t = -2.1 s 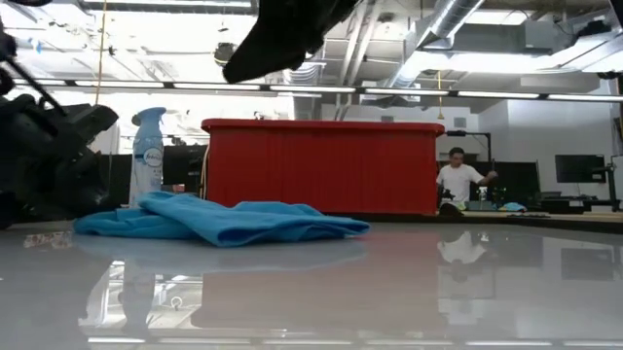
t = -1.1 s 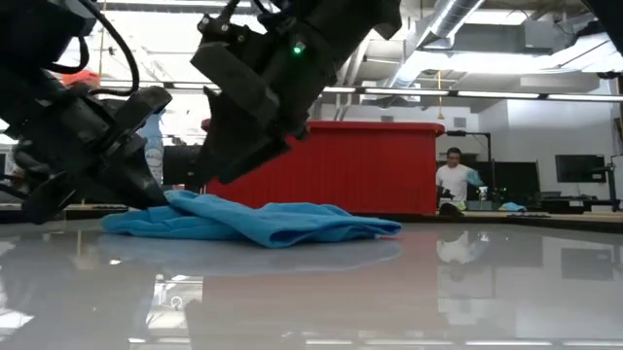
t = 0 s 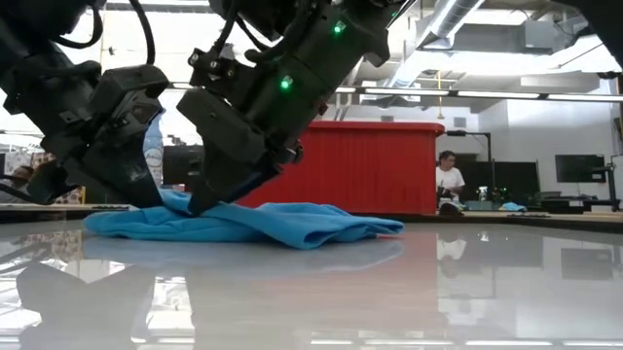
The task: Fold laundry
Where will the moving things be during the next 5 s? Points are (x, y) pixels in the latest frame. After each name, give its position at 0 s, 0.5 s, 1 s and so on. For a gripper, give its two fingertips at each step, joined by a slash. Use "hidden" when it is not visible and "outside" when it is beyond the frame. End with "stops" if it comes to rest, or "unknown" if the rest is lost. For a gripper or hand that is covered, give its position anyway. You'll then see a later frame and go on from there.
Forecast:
blue cloth: (246, 223) (253, 221) (291, 222) (294, 222) (297, 222) (308, 217) (315, 210) (311, 218) (320, 220) (329, 222) (337, 223)
robot's left gripper: (161, 206)/(161, 206) (129, 220)/(129, 220) (142, 219)/(142, 219) (167, 168)/(167, 168) (183, 197)/(183, 197) (186, 239)/(186, 239) (186, 239)/(186, 239) (190, 236)/(190, 236) stops
robot's right gripper: (195, 210)/(216, 207) (231, 223)/(233, 222) (240, 219)/(241, 219) (247, 216)/(248, 216) (249, 218)/(250, 218) (261, 197)/(261, 197) (278, 179)/(278, 178) (297, 207)/(297, 206) (278, 199)/(278, 198) (271, 210)/(271, 209) (266, 207)/(266, 207)

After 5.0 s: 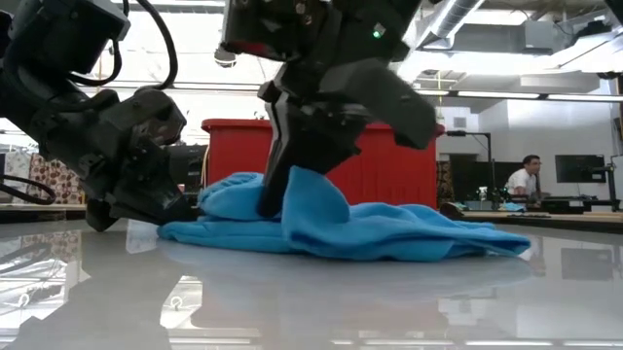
blue cloth: (337, 223) (339, 224) (337, 224) (338, 224) (338, 224) (337, 225) (332, 227) (323, 228) (310, 225) (301, 225) (300, 225)
robot's left gripper: (193, 234)/(193, 234) (194, 231)/(194, 231) (195, 221)/(195, 221) (210, 170)/(210, 170) (249, 121)/(249, 121) (292, 169)/(292, 169) (251, 186)/(251, 186) (217, 215)/(217, 215) (200, 227)/(200, 227) (192, 230)/(192, 230) (192, 230)/(192, 230)
robot's right gripper: (266, 207)/(266, 207) (280, 246)/(279, 245) (287, 268)/(286, 266) (291, 272)/(290, 271) (289, 273)/(288, 271) (289, 273)/(288, 272) (289, 273)/(288, 272) (288, 273)/(286, 270) (321, 176)/(314, 174) (469, 220)/(459, 215) (465, 190)/(465, 198)

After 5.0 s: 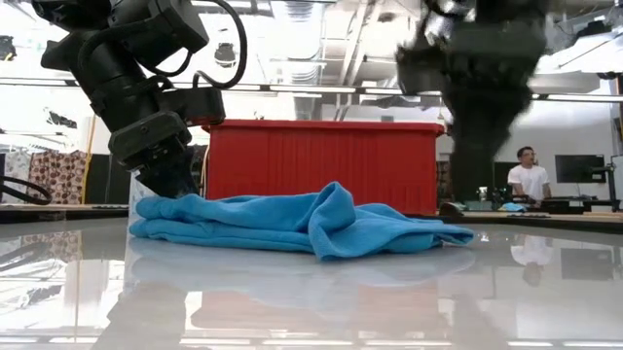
robot's right gripper: (465, 190)/(465, 198) (450, 235)/(455, 239) (450, 221)/(450, 221) (426, 188)/(426, 188) (415, 184)/(416, 186) (427, 116)/(421, 128) (410, 166)/(389, 178) (401, 247)/(393, 245) (368, 217)/(366, 215) (404, 177)/(398, 179) (437, 179)/(429, 179)

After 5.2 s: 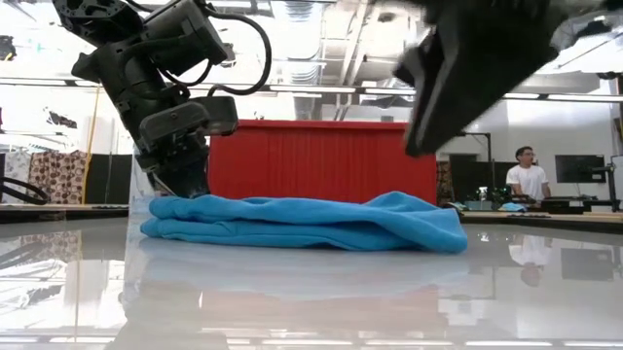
blue cloth: (306, 223) (313, 223) (313, 223) (311, 223) (311, 223) (311, 223) (302, 221) (307, 220) (323, 219) (340, 218) (354, 218)
robot's left gripper: (201, 233)/(201, 233) (208, 230)/(208, 230) (219, 211)/(219, 211) (247, 136)/(248, 133) (259, 100)/(261, 89) (253, 191)/(258, 184) (216, 221)/(219, 221) (201, 230)/(200, 233) (237, 222)/(237, 224) (276, 186)/(277, 188) (269, 144)/(274, 141)
robot's right gripper: (435, 142)/(418, 148) (335, 183)/(332, 183) (330, 214)/(328, 211) (336, 232)/(332, 227) (323, 164)/(319, 165) (321, 170)/(319, 173) (316, 173)/(315, 175) (300, 194)/(301, 196) (307, 204)/(311, 205) (325, 212)/(331, 212) (346, 221)/(352, 220)

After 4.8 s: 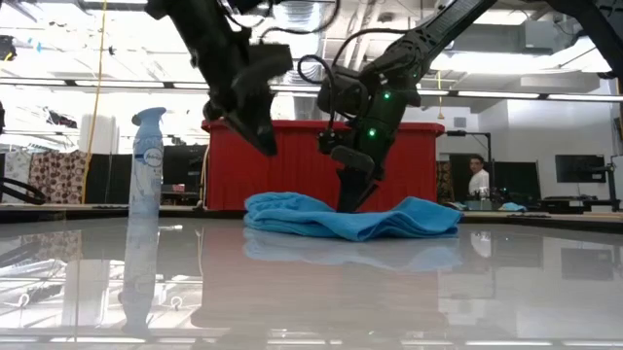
robot's left gripper: (273, 152)/(277, 152) (252, 190)/(264, 177) (235, 210)/(259, 184) (244, 224)/(269, 197) (271, 232)/(296, 205) (273, 237)/(298, 211) (268, 239)/(293, 215) (268, 239)/(292, 215) (269, 237)/(294, 213) (261, 247)/(283, 228) (274, 242)/(276, 240)
robot's right gripper: (339, 218)/(345, 218) (346, 221)/(352, 221) (331, 215)/(341, 218) (331, 213)/(341, 216) (331, 195)/(340, 198) (360, 188)/(367, 191) (345, 196)/(352, 201) (340, 204)/(351, 213) (338, 221)/(349, 229) (335, 233)/(342, 237) (333, 233)/(335, 235)

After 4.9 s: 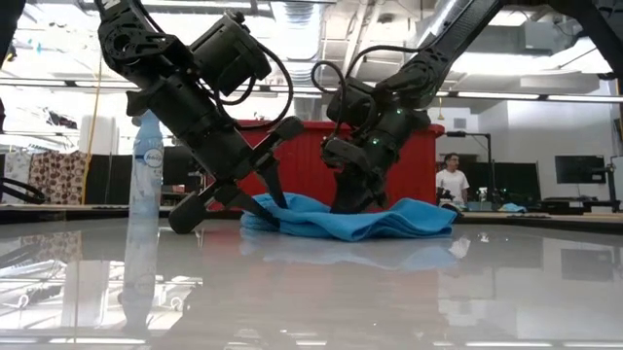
blue cloth: (349, 218) (352, 217) (350, 212) (350, 213) (350, 214) (350, 215) (353, 215) (353, 215) (348, 200) (335, 188) (323, 181)
robot's left gripper: (271, 246)/(278, 241) (279, 233)/(280, 233) (278, 223)/(278, 223) (275, 225)/(279, 222) (276, 223)/(297, 207) (282, 234)/(307, 212) (288, 243)/(313, 222) (304, 233)/(304, 232) (315, 194)/(315, 194) (310, 159)/(310, 159) (301, 154)/(301, 154)
robot's right gripper: (333, 232)/(336, 235) (327, 220)/(328, 221) (327, 193)/(328, 193) (336, 198)/(337, 199) (340, 206)/(349, 214) (336, 203)/(346, 213) (338, 231)/(348, 239) (340, 226)/(341, 227) (342, 174)/(342, 175) (343, 149)/(343, 150) (337, 145)/(338, 145)

